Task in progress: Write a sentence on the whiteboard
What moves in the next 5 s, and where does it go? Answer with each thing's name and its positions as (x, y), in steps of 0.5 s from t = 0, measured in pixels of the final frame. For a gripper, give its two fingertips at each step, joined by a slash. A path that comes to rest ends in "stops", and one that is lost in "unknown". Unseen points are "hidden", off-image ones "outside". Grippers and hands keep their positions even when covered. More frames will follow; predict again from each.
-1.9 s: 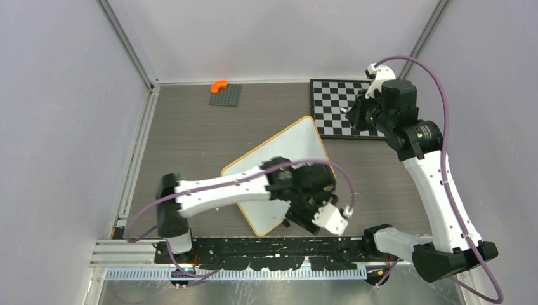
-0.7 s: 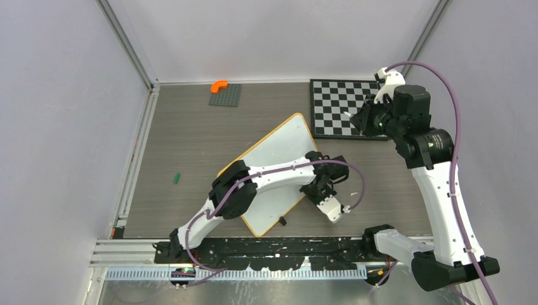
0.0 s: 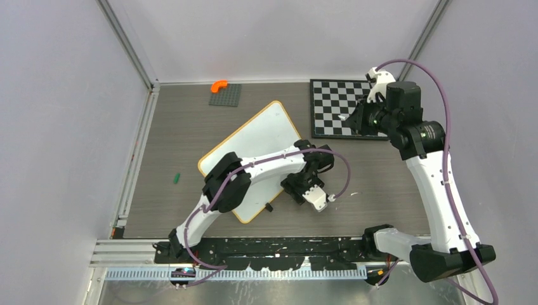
yellow-framed whiteboard: (256, 161) (256, 161) (256, 162) (256, 162) (256, 162) (256, 162) (258, 162) (263, 161) (268, 162) stops
white marker pen: (348, 120) (323, 120) (299, 120) (282, 123) (285, 125) (280, 131) (270, 143) (268, 152) (260, 154) (253, 154) (244, 150)
robot's left gripper: (300, 184)/(288, 193) (302, 169)/(290, 197) (203, 119)/(222, 136) (197, 133)/(208, 131) (198, 137)/(210, 135) (211, 143)/(221, 143) (226, 147)/(228, 148) (235, 141)/(235, 141) (243, 142)/(244, 142) (233, 138)/(238, 142) (220, 142)/(226, 143)
robot's right gripper: (348, 122)/(351, 121) (336, 103)/(338, 103) (301, 112)/(303, 112) (285, 126)/(286, 125) (290, 130)/(291, 128) (283, 131)/(285, 129) (269, 146)/(270, 144) (273, 153)/(274, 151) (259, 158)/(260, 156) (258, 157)/(260, 154) (245, 149)/(247, 147)

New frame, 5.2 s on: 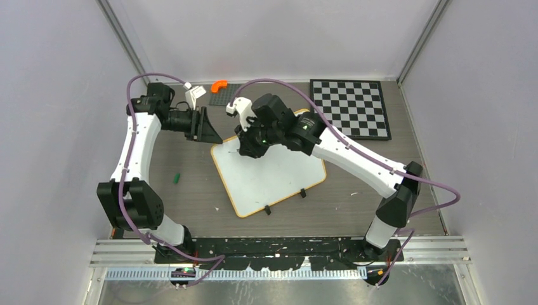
white marker pen: (240, 151) (232, 151) (231, 151) (230, 151) (232, 151) (235, 156) (236, 150) (237, 147) (237, 151) (236, 157) (238, 165)

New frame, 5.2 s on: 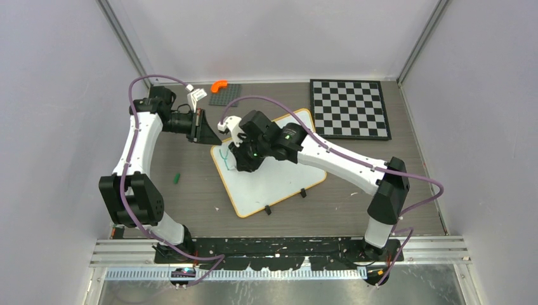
white marker pen: (239, 167) (240, 169) (241, 164) (241, 159) (242, 162) (244, 167) (247, 166) (249, 160) (245, 158) (242, 161) (249, 157)
robot's right gripper: (240, 167)/(242, 165) (242, 170)/(243, 167) (243, 161)/(245, 159) (243, 159)/(244, 157) (243, 162)/(244, 160) (246, 167)/(247, 165) (250, 165)/(251, 163) (250, 159)/(251, 157) (246, 159)/(248, 156) (243, 162)/(245, 160) (250, 157)/(252, 155)

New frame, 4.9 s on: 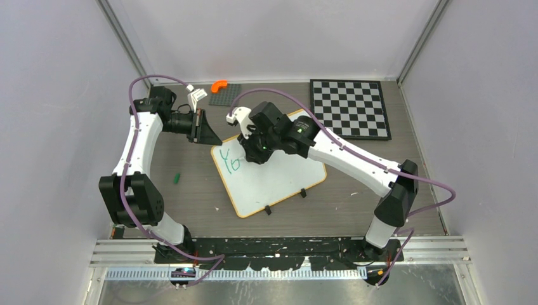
white marker pen: (249, 158) (249, 156) (249, 157) (251, 160) (254, 162) (256, 155) (258, 156) (260, 161) (260, 153) (262, 152) (264, 152)
robot's right gripper: (248, 159)/(250, 157) (250, 157)/(252, 155) (251, 156)/(253, 153) (253, 162)/(255, 160) (257, 161)/(258, 159) (258, 153)/(260, 151) (259, 157)/(260, 155) (260, 161)/(262, 159) (259, 155)/(261, 153) (269, 156)/(270, 154) (268, 156)/(270, 155)

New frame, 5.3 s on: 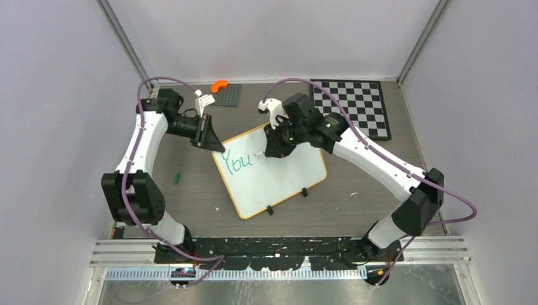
white marker pen: (266, 152) (267, 152) (268, 151) (269, 150) (270, 149) (272, 149) (272, 148) (272, 148) (273, 148) (276, 147) (279, 145)
robot's right gripper: (267, 154)/(268, 153) (267, 154)/(269, 152) (268, 154)/(270, 152) (271, 151)/(273, 149) (273, 159)/(274, 157) (272, 150)/(274, 148) (274, 154)/(276, 152) (274, 154)/(276, 152) (274, 149)/(276, 147) (277, 155)/(279, 153) (279, 149)/(281, 148)

